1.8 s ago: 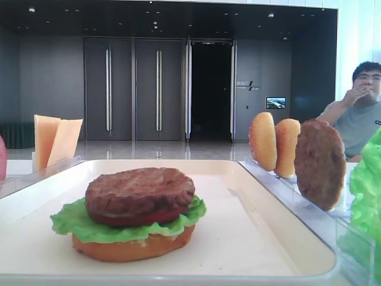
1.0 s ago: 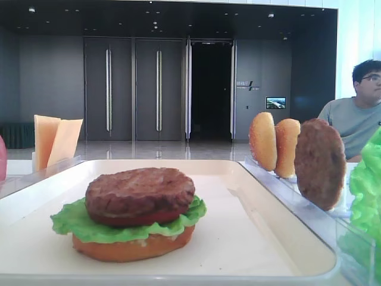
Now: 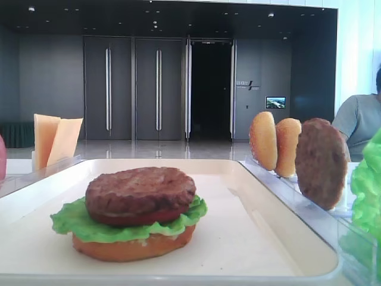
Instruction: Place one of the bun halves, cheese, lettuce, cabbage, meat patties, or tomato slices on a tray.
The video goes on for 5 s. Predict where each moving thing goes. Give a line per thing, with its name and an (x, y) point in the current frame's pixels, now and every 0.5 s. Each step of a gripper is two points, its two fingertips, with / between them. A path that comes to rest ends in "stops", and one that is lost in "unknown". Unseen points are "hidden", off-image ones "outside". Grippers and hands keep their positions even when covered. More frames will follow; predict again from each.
yellow cheese slice: (64, 147) (64, 147) (64, 147) (64, 147) (64, 147) (64, 147) (64, 147) (63, 146) (62, 146) (61, 145) (61, 120)
robot's left gripper: outside outside outside/(3, 81) (18, 87)/(38, 85) (76, 96)/(96, 93) (55, 98)/(76, 98) (56, 115)/(77, 115) (58, 129)/(78, 129) (58, 139)/(75, 140) (59, 140)/(63, 141) (57, 126)/(59, 126)

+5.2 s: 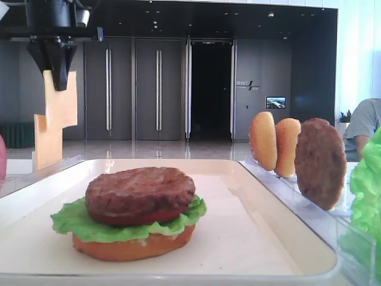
yellow cheese slice: (61, 99) (59, 44) (14, 6) hidden hidden hidden hidden (94, 14) (99, 61) (112, 96) (132, 121)
robot's left gripper: (56, 95)/(58, 95) (52, 37)/(54, 37) outside outside outside outside outside (72, 21)/(73, 17) (81, 91)/(83, 88) (121, 95)/(123, 92) (129, 131)/(131, 127)

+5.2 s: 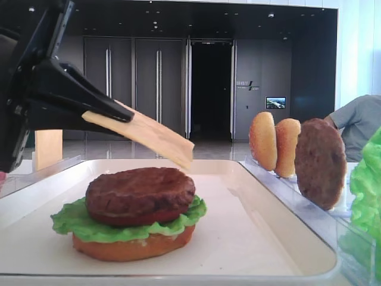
yellow cheese slice: (142, 133) (142, 133) (137, 146) (132, 156) (126, 166) (123, 168) (123, 166) (124, 177) stops
robot's left gripper: (137, 130)/(138, 127) (137, 129)/(139, 126) (132, 142)/(133, 138) (124, 156)/(132, 137) (117, 173)/(140, 119) (112, 167)/(141, 105) (84, 154)/(123, 102) (53, 113)/(94, 70) outside outside outside

